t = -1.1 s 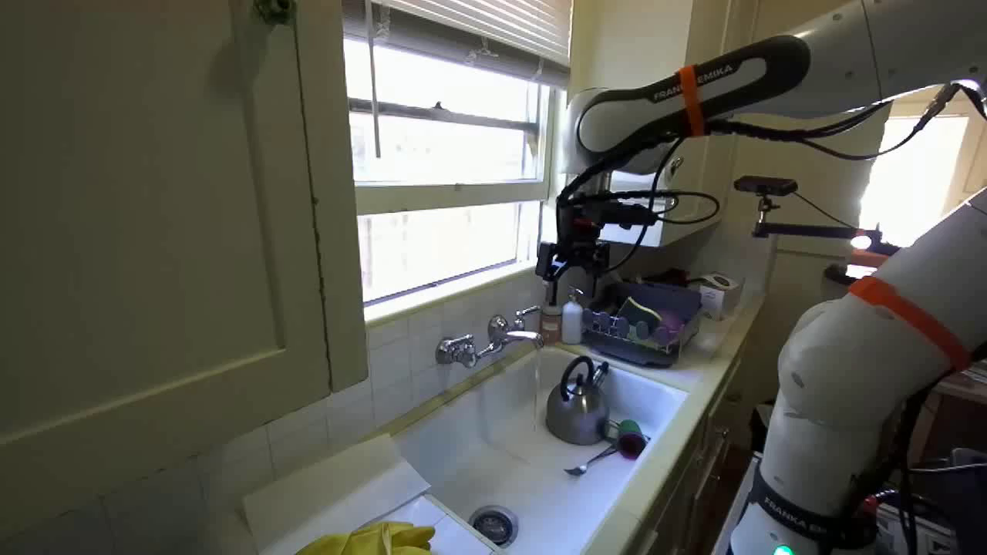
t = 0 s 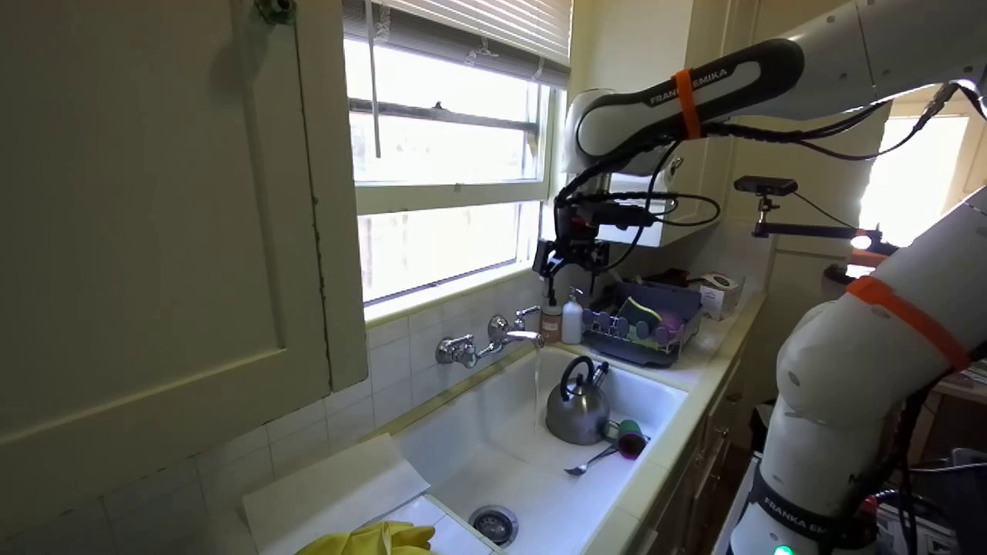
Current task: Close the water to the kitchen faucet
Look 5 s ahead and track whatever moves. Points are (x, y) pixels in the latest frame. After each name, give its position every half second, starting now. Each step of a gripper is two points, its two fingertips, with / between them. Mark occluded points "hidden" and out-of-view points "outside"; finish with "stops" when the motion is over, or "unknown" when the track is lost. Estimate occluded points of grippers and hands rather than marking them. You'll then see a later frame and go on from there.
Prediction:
gripper: (586, 295)/(550, 298) (584, 298)/(547, 296) (574, 305)/(539, 300) (562, 303)/(531, 298) (562, 303)/(532, 298) (563, 304)/(535, 297) (554, 310)/(529, 302) (546, 314)/(522, 305) (540, 316)/(521, 309) (534, 317)/(528, 314) (534, 317)/(528, 315)

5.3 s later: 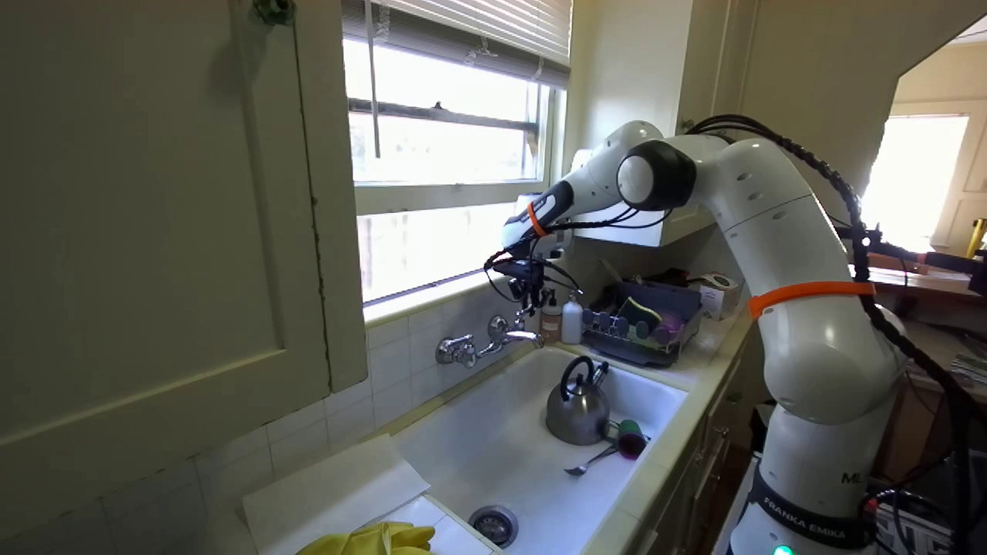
gripper: (533, 316)/(527, 314) (531, 316)/(525, 314) (531, 316)/(525, 314) (531, 316)/(525, 314) (536, 315)/(518, 312) (540, 311)/(511, 310) (539, 310)/(510, 309) (541, 298)/(512, 298) (541, 290)/(513, 291) (539, 291)/(512, 293) (538, 296)/(513, 300)

